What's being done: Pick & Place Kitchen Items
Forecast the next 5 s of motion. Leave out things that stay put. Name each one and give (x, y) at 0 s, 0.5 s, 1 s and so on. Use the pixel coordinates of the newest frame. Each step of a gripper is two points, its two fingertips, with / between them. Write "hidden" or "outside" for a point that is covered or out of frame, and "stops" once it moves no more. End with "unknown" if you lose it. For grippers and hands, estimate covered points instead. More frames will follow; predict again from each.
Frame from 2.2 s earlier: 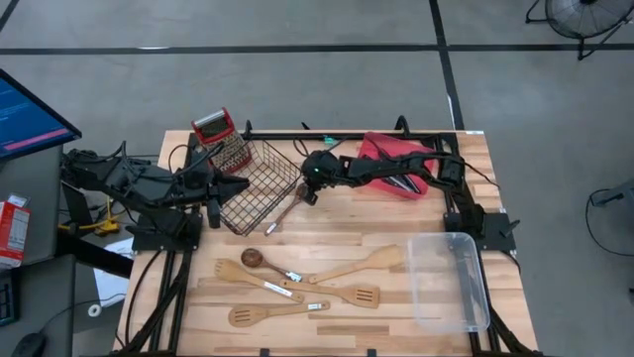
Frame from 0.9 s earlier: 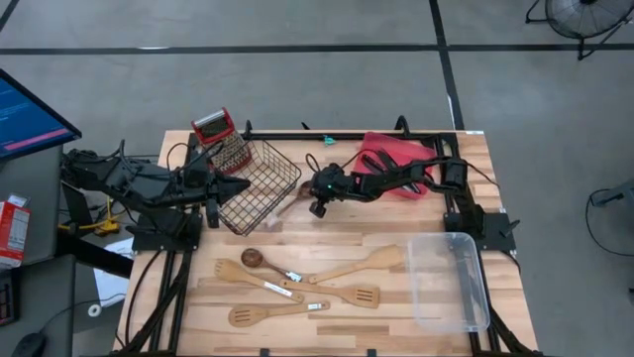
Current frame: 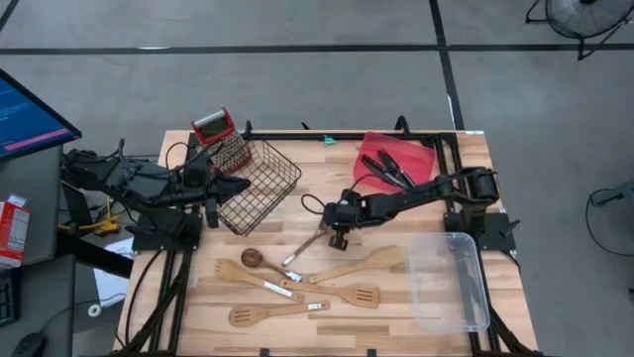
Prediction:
dark wooden spoon: (309, 241) (311, 241) (314, 241) (318, 241) (323, 223) (327, 201) (332, 179) (335, 182) (336, 183) (327, 194) (323, 195)
robot's left gripper: (250, 182)/(250, 182) (250, 182)/(250, 183) (238, 174)/(239, 178) (240, 179)/(241, 183) (241, 183)/(241, 187) (245, 181)/(245, 185) (275, 190)/(277, 204) (297, 175)/(297, 198) (318, 173)/(317, 195) (318, 163)/(317, 185) (318, 171)/(317, 184)
robot's right gripper: (333, 221)/(333, 221) (305, 242)/(303, 233) (303, 251)/(300, 239) (317, 240)/(316, 234) (316, 229)/(316, 227) (321, 195)/(322, 192) (329, 179)/(329, 176) (333, 181)/(333, 178) (333, 183)/(333, 179) (323, 191)/(323, 187) (317, 194)/(317, 190)

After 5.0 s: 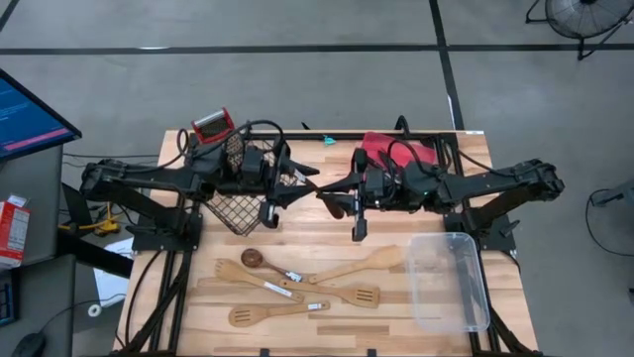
dark wooden spoon: (323, 195) (320, 190) (317, 181) (291, 153) (264, 143) (246, 154) (243, 168) (245, 180) (247, 192) (249, 199) (250, 201)
robot's left gripper: (318, 171)/(317, 184) (318, 174)/(317, 175) (318, 170)/(318, 171) (293, 135)/(293, 136) (257, 120)/(257, 121) (253, 136)/(254, 136) (258, 163)/(258, 163) (254, 176)/(255, 176) (252, 178)/(254, 179) (250, 177)/(258, 182) (269, 176)/(272, 189)
robot's right gripper: (317, 194)/(317, 190) (317, 192)/(317, 188) (328, 183)/(330, 165) (385, 170)/(384, 149) (403, 174)/(401, 155) (398, 178)/(396, 160) (393, 184)/(391, 167) (381, 191)/(380, 175) (374, 195)/(372, 180) stops

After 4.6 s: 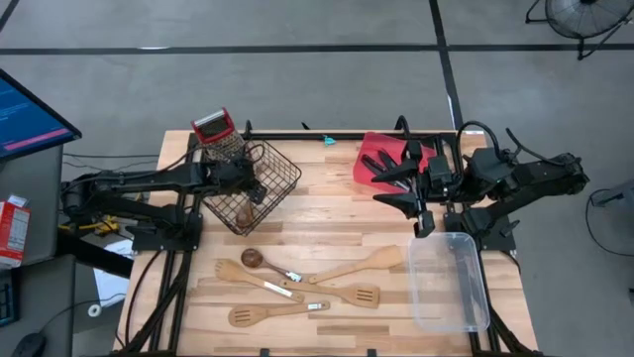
dark wooden ladle: (266, 264) (266, 264) (266, 264) (266, 264) (266, 264) (269, 261) (276, 250) (274, 223) (233, 190) (210, 180) (208, 164)
robot's left gripper: (250, 175)/(260, 182) (270, 188)/(271, 203) (289, 250)/(285, 265) (288, 261)/(284, 275) (277, 262)/(273, 274) (276, 263)/(275, 264) (284, 254)/(284, 255) (290, 223)/(290, 224) (238, 178)/(238, 179) (205, 172)/(204, 173) (206, 158)/(206, 159)

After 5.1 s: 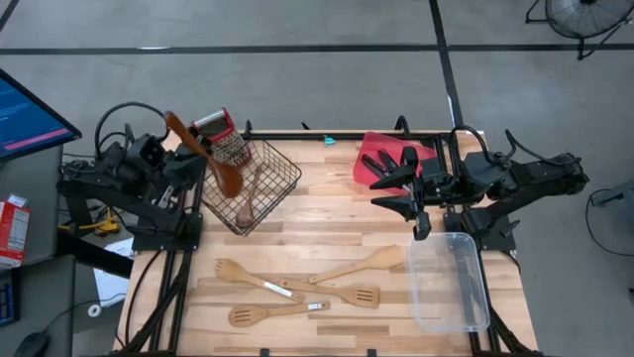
dark wooden ladle: (208, 161) (215, 149) (222, 138) (228, 134) (233, 137) (238, 140) (248, 152) (255, 165) (254, 181) (252, 190) (252, 195)
robot's left gripper: (208, 153)/(208, 153) (217, 139)/(217, 139) (221, 132)/(221, 132) (227, 122)/(227, 122) (232, 124)/(233, 124) (241, 131)/(241, 131) (251, 138)/(252, 138) (261, 156)/(262, 156) (259, 172)/(260, 173) (255, 184)/(255, 184) (256, 188)/(256, 188)

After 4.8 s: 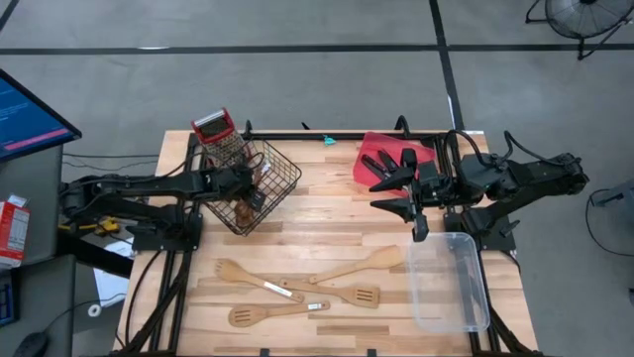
robot's left gripper: (256, 186)/(256, 187) (257, 192)/(257, 192) (256, 193)/(257, 194) (257, 190)/(262, 195) (260, 172)/(267, 180) (270, 200)/(267, 213) (277, 257)/(272, 268) (269, 276)/(264, 288) (263, 282)/(258, 295) (266, 277)/(262, 294) (266, 274)/(263, 290)

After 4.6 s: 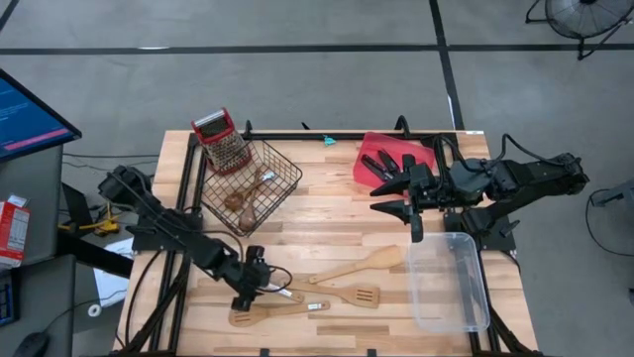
bamboo fork: (253, 279) (253, 280) (253, 281) (253, 282) (232, 263) (211, 244) (194, 229) (229, 206) (232, 177) (227, 170) (227, 162)
robot's left gripper: (267, 275)/(263, 292) (266, 275)/(263, 289) (263, 281)/(262, 283) (263, 282)/(263, 284) (265, 264)/(265, 267) (229, 220)/(226, 222) (191, 221)/(186, 224) (227, 201)/(225, 205) (238, 165)/(241, 167) (236, 155)/(239, 158) (233, 146)/(237, 148)

